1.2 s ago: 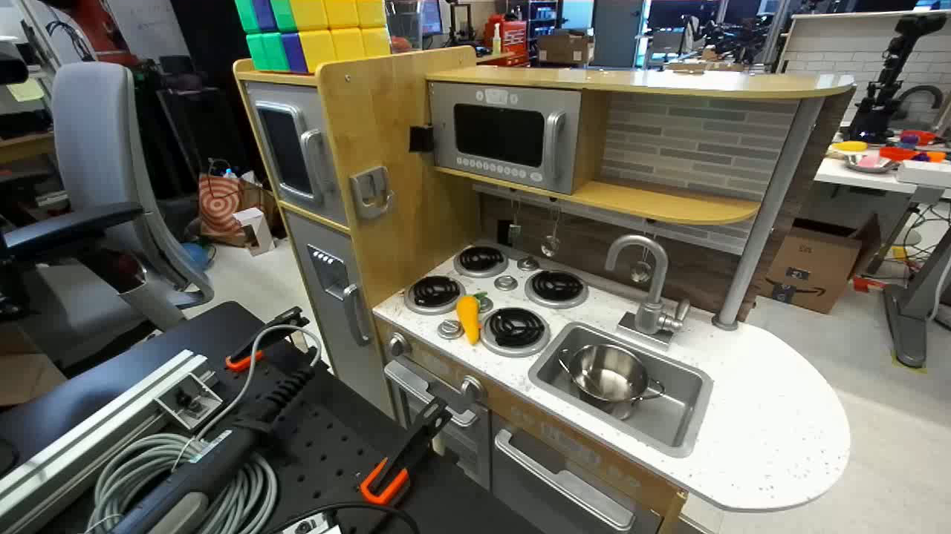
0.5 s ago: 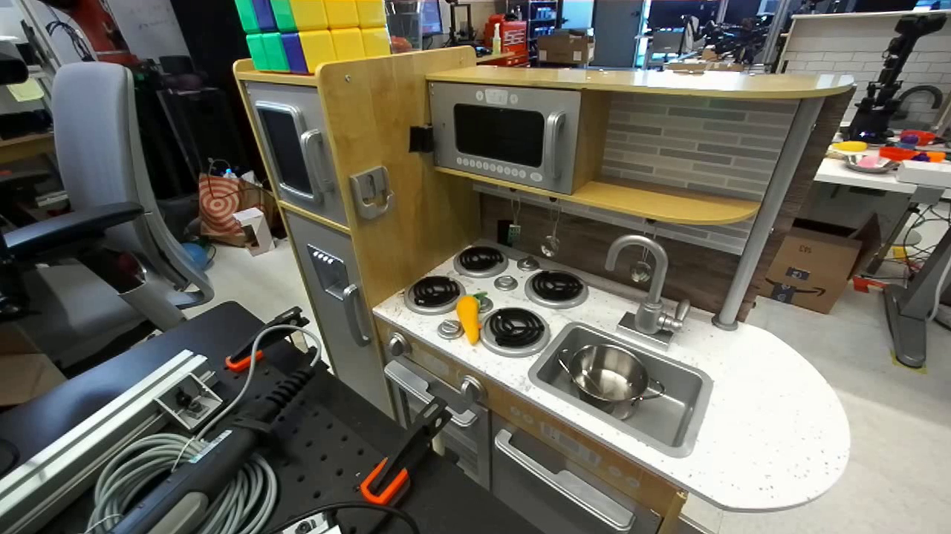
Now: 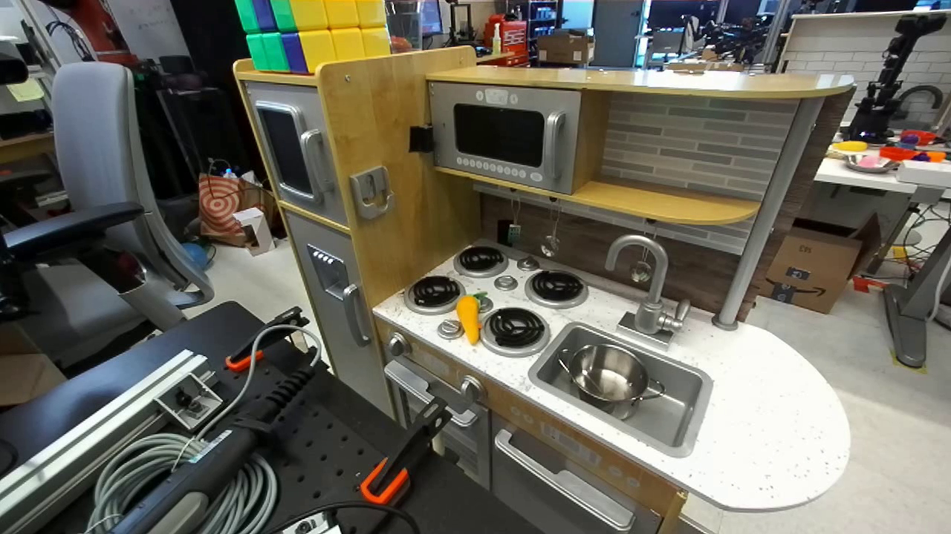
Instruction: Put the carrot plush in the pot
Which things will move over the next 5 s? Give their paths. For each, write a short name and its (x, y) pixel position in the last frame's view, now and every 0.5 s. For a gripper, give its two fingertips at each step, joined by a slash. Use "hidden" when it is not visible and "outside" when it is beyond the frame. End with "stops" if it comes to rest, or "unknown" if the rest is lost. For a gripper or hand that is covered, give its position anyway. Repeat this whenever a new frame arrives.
gripper: outside (325, 56)/(172, 71) (343, 82)/(197, 99) (407, 155)/(315, 164) (447, 200)/(375, 202) (455, 207)/(381, 209) (456, 236)/(375, 248) (455, 243)/(379, 257) (449, 279)/(389, 294) (479, 290)/(428, 303) (488, 284)/(438, 294)

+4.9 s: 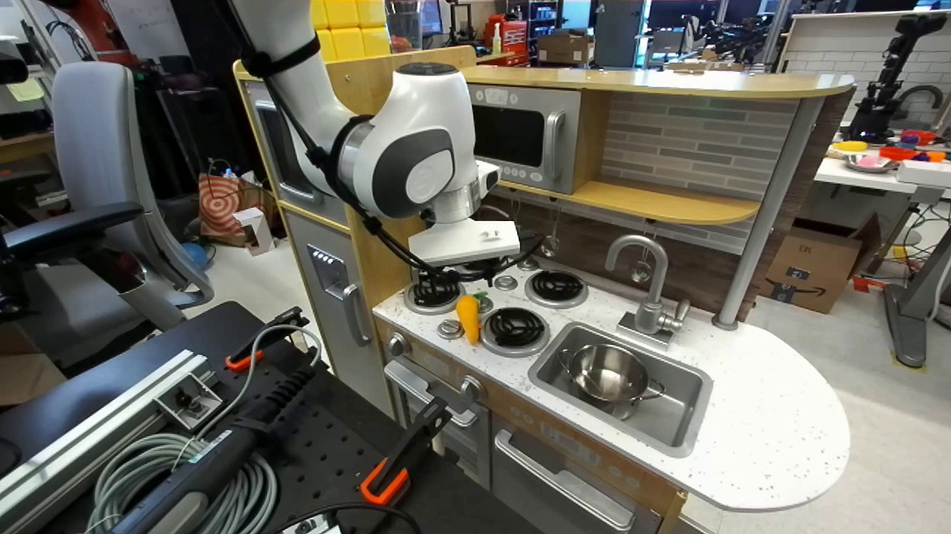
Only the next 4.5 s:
orange carrot plush with green leaves: (471, 314) (471, 314) (471, 314) (471, 314) (483, 308) (539, 287) (600, 294) (615, 314) (613, 337) (611, 360)
gripper: (487, 284)/(437, 293) (493, 289)/(443, 299) (492, 306)/(447, 317) (481, 310)/(448, 318) (479, 311)/(469, 313) (537, 284)/(537, 284) (617, 281)/(617, 281) (624, 317)/(624, 317) (628, 334)/(605, 328) (592, 288)/(542, 282)

